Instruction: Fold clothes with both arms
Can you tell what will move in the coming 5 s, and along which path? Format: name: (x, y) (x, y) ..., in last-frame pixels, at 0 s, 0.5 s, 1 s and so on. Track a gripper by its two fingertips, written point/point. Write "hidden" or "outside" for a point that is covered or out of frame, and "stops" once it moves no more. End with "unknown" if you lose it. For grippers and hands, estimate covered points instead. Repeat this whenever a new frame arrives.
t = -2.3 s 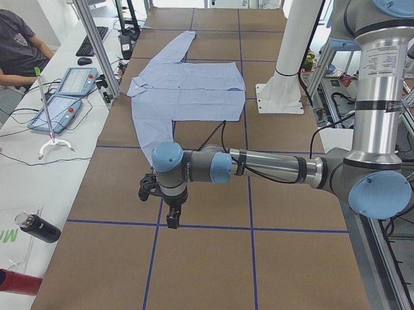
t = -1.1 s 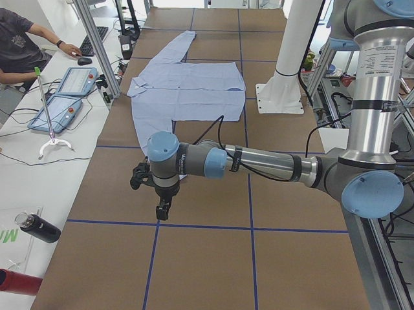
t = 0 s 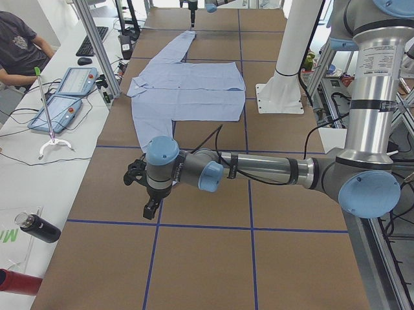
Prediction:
robot's right gripper: (194, 26)/(194, 21) (192, 33)/(192, 27) (193, 35)/(193, 29) (194, 35)/(194, 30) (194, 35)/(195, 30) (195, 36)/(195, 31) (194, 35)/(195, 32) (194, 35)/(194, 32) (192, 33)/(192, 33) (187, 29)/(187, 29) (175, 26)/(175, 25)

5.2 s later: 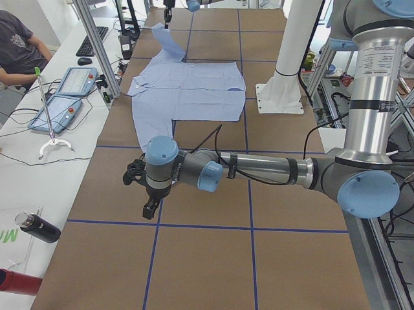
robot's right gripper: (168, 28)/(168, 28) (157, 40)/(157, 40) (155, 50)/(155, 50) (158, 62)/(158, 61) (162, 84)/(161, 83) (164, 94)/(164, 93) (166, 98)/(163, 93) (167, 99)/(162, 90) (161, 95)/(162, 88) (162, 96)/(164, 89) (163, 98)/(164, 91)

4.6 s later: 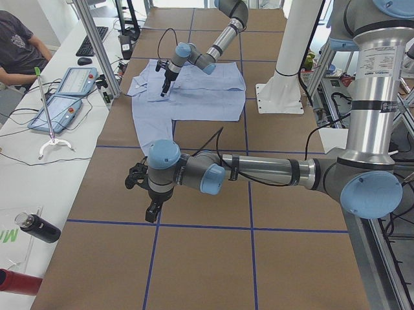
robot's left gripper: (154, 219)/(165, 198) (154, 219)/(165, 199) (155, 220)/(166, 199) (155, 220)/(166, 200) (154, 220)/(165, 200) (153, 218)/(163, 197) (154, 207)/(160, 186) (165, 189)/(164, 170) (177, 181)/(173, 166) (180, 186)/(176, 171) (178, 185)/(174, 171)
robot's right gripper: (162, 97)/(164, 89) (163, 99)/(164, 91) (163, 100)/(164, 93) (160, 102)/(161, 94) (162, 107)/(163, 99) (164, 107)/(165, 99) (165, 92)/(167, 83) (169, 72)/(170, 63) (172, 53)/(172, 45) (177, 38)/(177, 30) (181, 33)/(180, 26)

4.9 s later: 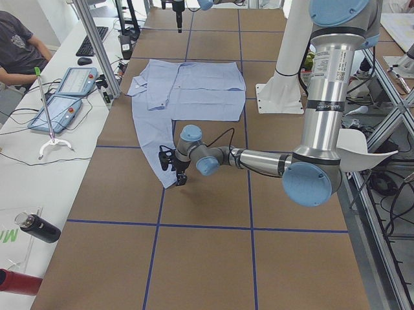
light blue shirt: (180, 100) (180, 100) (180, 100) (180, 100) (181, 99) (182, 98) (183, 96) (184, 92) stops
robot's left gripper: (178, 185)/(173, 171) (178, 184)/(175, 172) (178, 183)/(175, 174) (176, 178)/(176, 177) (173, 169)/(173, 168) (157, 141)/(157, 141) (150, 106)/(150, 106) (150, 71)/(150, 71) (155, 55)/(155, 55) (158, 60)/(158, 60) (170, 63)/(170, 63)
robot's right gripper: (180, 33)/(180, 26) (182, 33)/(182, 26) (185, 32)/(185, 25) (190, 33)/(190, 25) (199, 35)/(198, 28) (206, 39)/(206, 32) (211, 40)/(211, 34) (214, 40)/(214, 34) stops

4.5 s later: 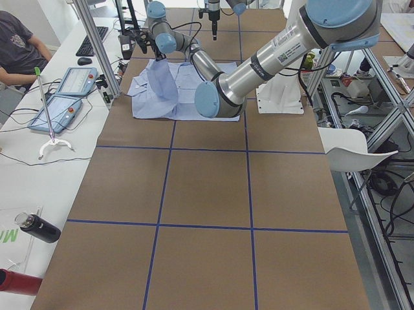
robot's left gripper: (158, 60)/(158, 60) (170, 63)/(170, 63) (175, 70)/(175, 70) (173, 67)/(173, 67) (177, 63)/(177, 63) (181, 72)/(182, 72) (187, 71)/(187, 71) (191, 66)/(195, 62) (191, 64)/(200, 56) (187, 69)/(196, 61) (189, 89)/(197, 79)
robot's right gripper: (215, 40)/(215, 35) (215, 41)/(215, 36) (215, 42)/(215, 36) (215, 42)/(215, 37) (214, 42)/(215, 37) (214, 42)/(215, 37) (214, 42)/(215, 37) (214, 42)/(215, 37) (214, 42)/(215, 37) (215, 46)/(216, 41) (220, 54)/(220, 49)

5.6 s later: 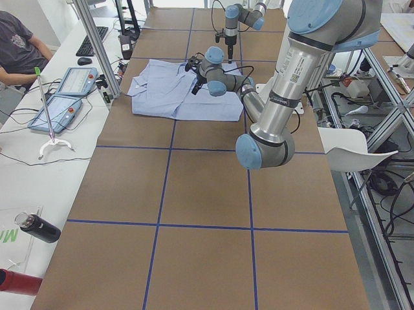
robot's left gripper: (194, 93)/(202, 82) (195, 93)/(203, 82) (195, 93)/(203, 82) (195, 93)/(203, 82) (195, 94)/(203, 82) (195, 95)/(203, 83) (197, 102)/(203, 91) (214, 114)/(217, 102) (232, 116)/(231, 105) (236, 119)/(233, 109) (235, 121)/(233, 113)

